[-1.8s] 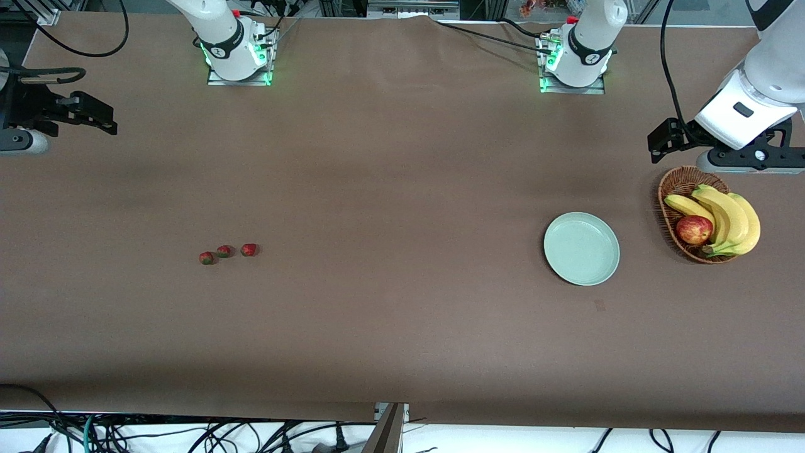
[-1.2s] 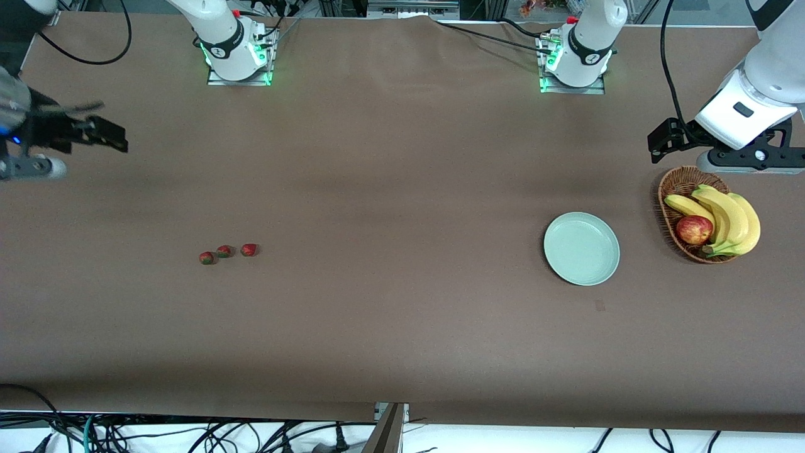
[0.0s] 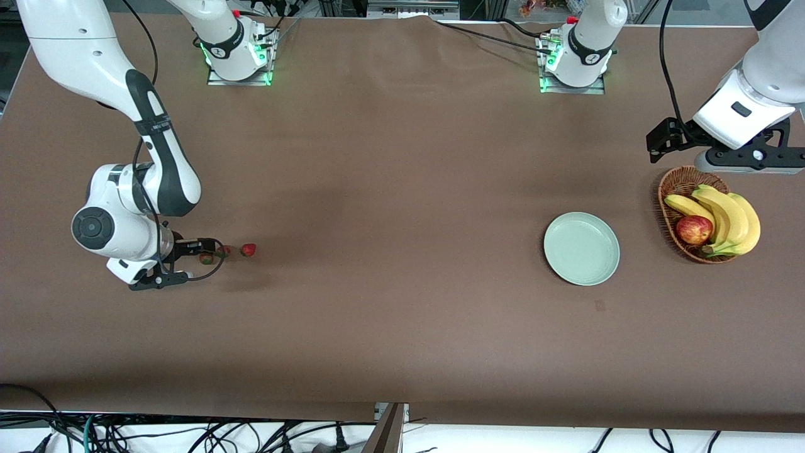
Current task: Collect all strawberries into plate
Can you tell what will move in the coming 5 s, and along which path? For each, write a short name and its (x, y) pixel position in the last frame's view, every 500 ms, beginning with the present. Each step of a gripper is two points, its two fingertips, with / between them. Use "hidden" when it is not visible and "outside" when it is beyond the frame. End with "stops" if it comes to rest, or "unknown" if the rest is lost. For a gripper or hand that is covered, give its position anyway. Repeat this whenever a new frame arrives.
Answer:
small red strawberry: (206, 258) (206, 258) (206, 258) (206, 258) hidden hidden hidden (478, 224) stops
robot's right gripper: (175, 257)/(209, 252) (179, 260)/(212, 254) (182, 262)/(211, 255) (194, 261)/(205, 258) (212, 261)/(224, 257) (344, 237)/(356, 237) (449, 221)/(460, 223) (432, 229)/(459, 236) (313, 258)/(350, 263) (243, 259)/(279, 262) (224, 255)/(259, 258)

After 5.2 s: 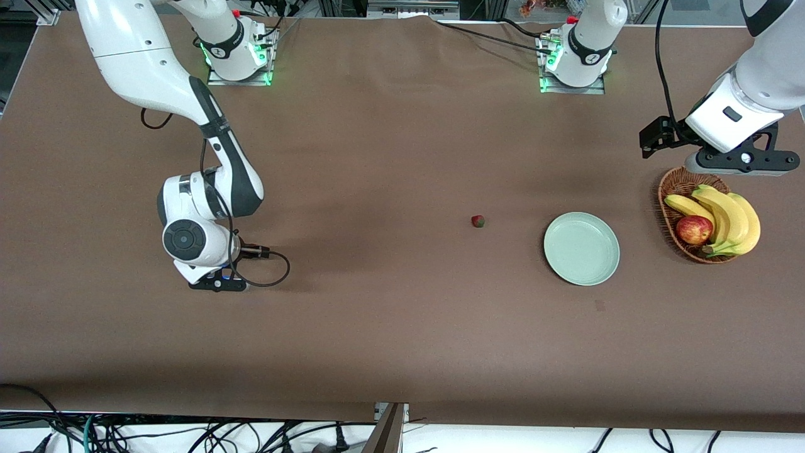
small red strawberry: (478, 221) (478, 221) (478, 221) hidden hidden hidden hidden hidden hidden (591, 260) (591, 260)
small red strawberry: (249, 249) hidden hidden hidden hidden hidden hidden (478, 215) (477, 215) (476, 214) hidden
robot's left gripper: (645, 153)/(697, 155) (602, 159)/(648, 166) (521, 206)/(558, 216) (458, 213)/(490, 217) (466, 218)/(485, 221) (495, 222)/(507, 225) (569, 243)/(580, 250) (578, 250)/(595, 265) (547, 234)/(575, 256) (519, 228)/(546, 246) (469, 209)/(501, 217)
robot's right gripper: (225, 252)/(259, 254) (231, 249)/(264, 251) (242, 250)/(258, 251) (247, 254)/(259, 254) (264, 257)/(276, 257) (302, 249)/(314, 250) (389, 235)/(400, 239) (466, 220)/(477, 222) (451, 227)/(478, 232) (332, 271)/(366, 274) (234, 253)/(269, 253)

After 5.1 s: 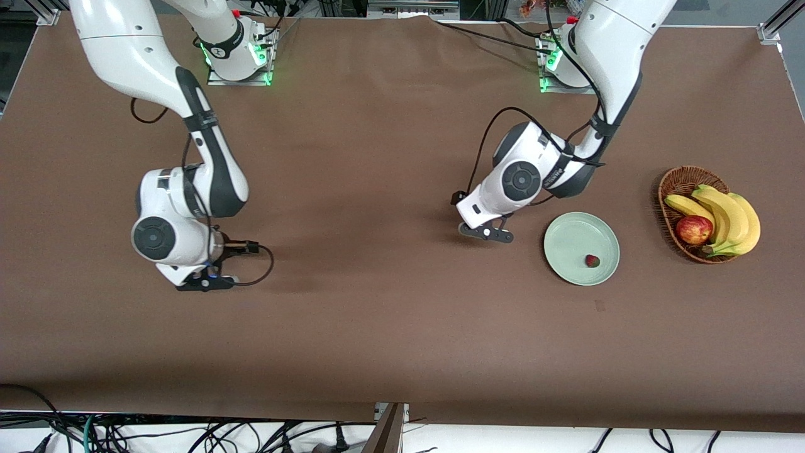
robot's left gripper: (461, 205)/(492, 212) (462, 210)/(492, 217) (471, 216)/(483, 219) (504, 223)/(515, 227) (568, 241)/(578, 249) (560, 236)/(583, 256) (552, 233)/(579, 255) (508, 225)/(537, 243) (460, 215)/(490, 223) (463, 218)/(481, 223) (477, 218)/(487, 221)
robot's right gripper: (217, 252)/(252, 250) (206, 250)/(240, 248) (209, 251)/(228, 248) (214, 252)/(225, 251) (295, 246)/(305, 247) (429, 226)/(438, 228) (444, 231)/(464, 235) (349, 245)/(385, 251) (214, 245)/(255, 243) (127, 181)/(175, 176) (48, 146)/(102, 148)

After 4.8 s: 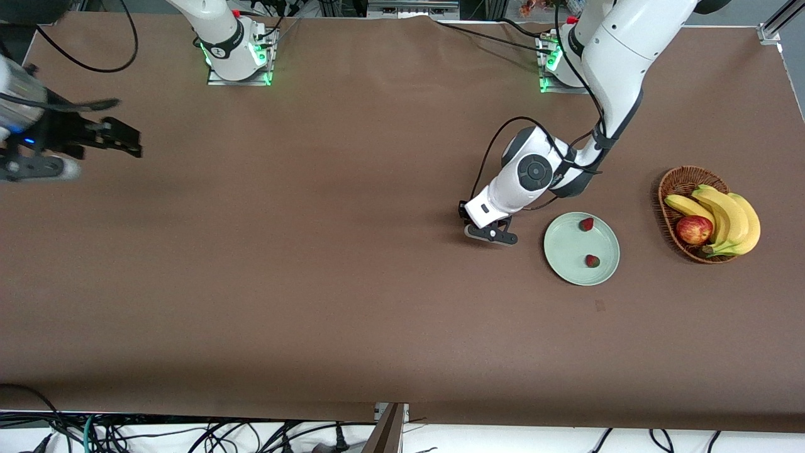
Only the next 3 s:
robot's left gripper: (466, 220)/(477, 222) (499, 219)/(510, 222) (561, 235)/(572, 241) (562, 232)/(594, 250) (635, 202)/(682, 221) (668, 191)/(718, 196) (666, 170)/(715, 174)
robot's right gripper: (83, 155)/(135, 153) (52, 149)/(105, 151) (55, 151)/(107, 153) (62, 151)/(114, 154) stops

